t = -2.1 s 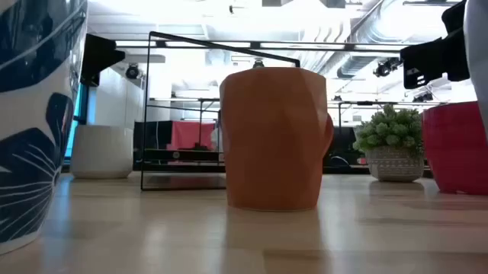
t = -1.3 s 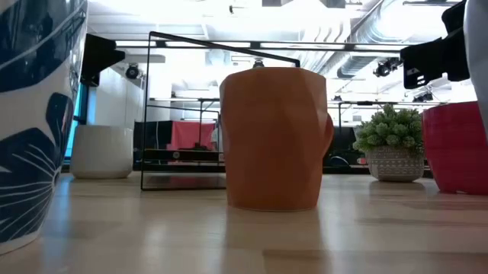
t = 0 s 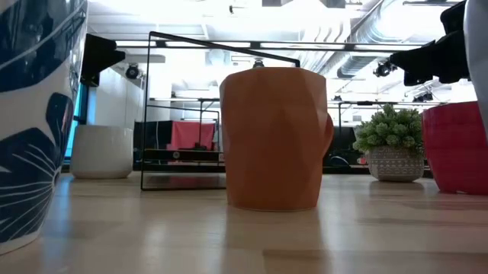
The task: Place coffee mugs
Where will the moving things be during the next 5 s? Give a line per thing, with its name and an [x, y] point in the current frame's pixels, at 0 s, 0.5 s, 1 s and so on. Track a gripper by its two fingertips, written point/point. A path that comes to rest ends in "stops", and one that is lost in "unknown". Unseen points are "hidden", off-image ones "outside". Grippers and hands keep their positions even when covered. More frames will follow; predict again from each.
white mug: [102, 151] [102, 151] [102, 151] [102, 151] [102, 151] [102, 151] [102, 151] [102, 151] [101, 151] [93, 149] [113, 122]
robot's left gripper: [126, 52]/[119, 44] [126, 47]/[119, 38] [126, 42]/[119, 33] outside outside [132, 52]/[134, 47] [114, 95]/[117, 92] [109, 125]/[113, 127] [105, 145]/[109, 150] [105, 150]/[106, 151] [104, 129]/[105, 129]
robot's right gripper: [390, 61]/[390, 61] [390, 61]/[390, 61] [390, 61]/[390, 61] [384, 51]/[384, 51] [383, 45]/[383, 45] [377, 53]/[376, 55] [378, 61]/[376, 66] [380, 61]/[378, 66] [383, 57]/[380, 62] [384, 55]/[382, 61] [386, 54]/[383, 60]

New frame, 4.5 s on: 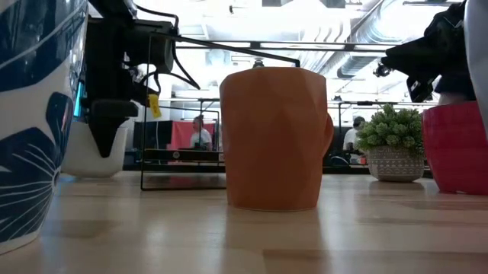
white mug: [92, 149] [114, 120] [135, 94] [146, 107] [157, 120] [163, 128] [162, 130] [158, 132] [164, 132] stops
robot's left gripper: [104, 150]/[105, 151] [107, 123]/[107, 124] [158, 96]/[158, 96] [178, 127]/[178, 127] [178, 127]/[178, 127] [180, 127]/[180, 127] [180, 129]/[180, 129] [179, 135]/[179, 135] [181, 136]/[186, 136] [177, 136]/[187, 135] [179, 104]/[189, 101]
robot's right gripper: [384, 55]/[382, 61] [385, 54]/[382, 60] [385, 54]/[382, 60] [387, 51]/[384, 57] [391, 48]/[387, 55] stops

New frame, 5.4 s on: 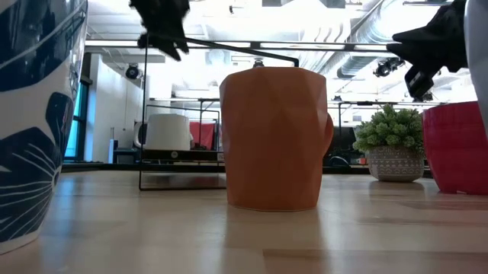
robot's left gripper: [180, 54]/[186, 46] [114, 19]/[108, 2] [104, 67]/[94, 50] [115, 47]/[100, 27] [114, 49]/[99, 29] [112, 56]/[99, 36] stops
robot's right gripper: [391, 40]/[387, 46] [391, 32]/[387, 38] [385, 20]/[382, 26] [371, 1]/[371, 5] [342, 26]/[344, 27] [322, 83]/[324, 85] [300, 115]/[304, 117] [306, 134]/[311, 135] [309, 150]/[315, 150] [307, 154]/[311, 155] [290, 137]/[290, 137]

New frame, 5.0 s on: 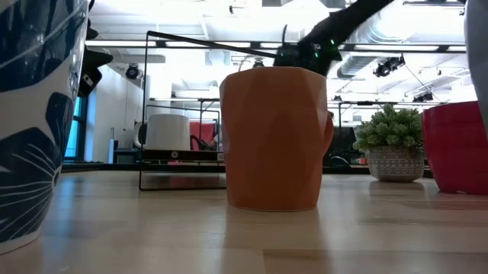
green mug: hidden [244, 55] [221, 73] [232, 90] [243, 99] [244, 100] [240, 109] [239, 114] stops
robot's left gripper: [112, 56]/[99, 35] [113, 56]/[100, 36] [101, 58]/[85, 36] stops
robot's right gripper: [290, 137]/[290, 137] [266, 75]/[266, 75] [229, 82]/[229, 82] [241, 96]/[241, 96] [258, 103]/[258, 103] [259, 101]/[259, 101] [255, 114]/[255, 114] [252, 115]/[256, 116] [245, 106]/[253, 108] [240, 65]/[248, 69] [205, 59]/[212, 65]

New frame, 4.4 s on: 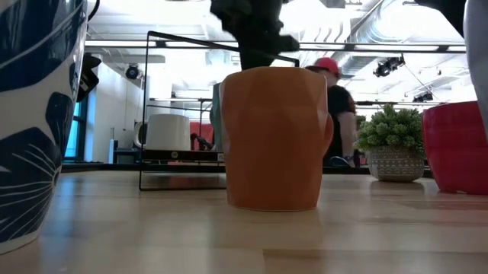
robot's left gripper: [100, 59]/[83, 37] [100, 59]/[83, 38] [100, 59]/[83, 38] [100, 59]/[83, 38] [100, 59]/[83, 38] [100, 59]/[83, 38] [100, 59]/[83, 38] [99, 63]/[82, 41] [99, 59]/[83, 37] [112, 64]/[100, 45] [121, 50]/[111, 29]
robot's right gripper: [246, 76]/[254, 80] [202, 52]/[211, 59] [190, 61]/[194, 65] [197, 69]/[201, 72] [203, 77]/[207, 80] [211, 81]/[215, 84] [222, 84]/[225, 87] [196, 70]/[200, 74] [192, 16]/[194, 19] outside [336, 23]/[336, 26]

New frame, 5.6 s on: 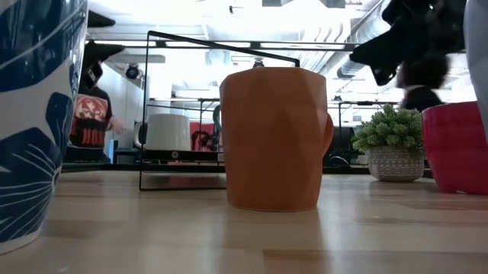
robot's left gripper: [126, 42]/[117, 21] [132, 28]/[124, 6] outside outside outside outside outside outside outside outside [16, 71]/[15, 71]
robot's right gripper: [352, 53]/[350, 56] [357, 59]/[354, 62] [350, 66]/[348, 69] [350, 72]/[349, 75] [352, 78]/[350, 81] [351, 74]/[350, 78] [351, 74]/[350, 78] [351, 77]/[350, 80] [351, 79]/[350, 82] [352, 82]/[351, 85] [352, 84]/[351, 87]

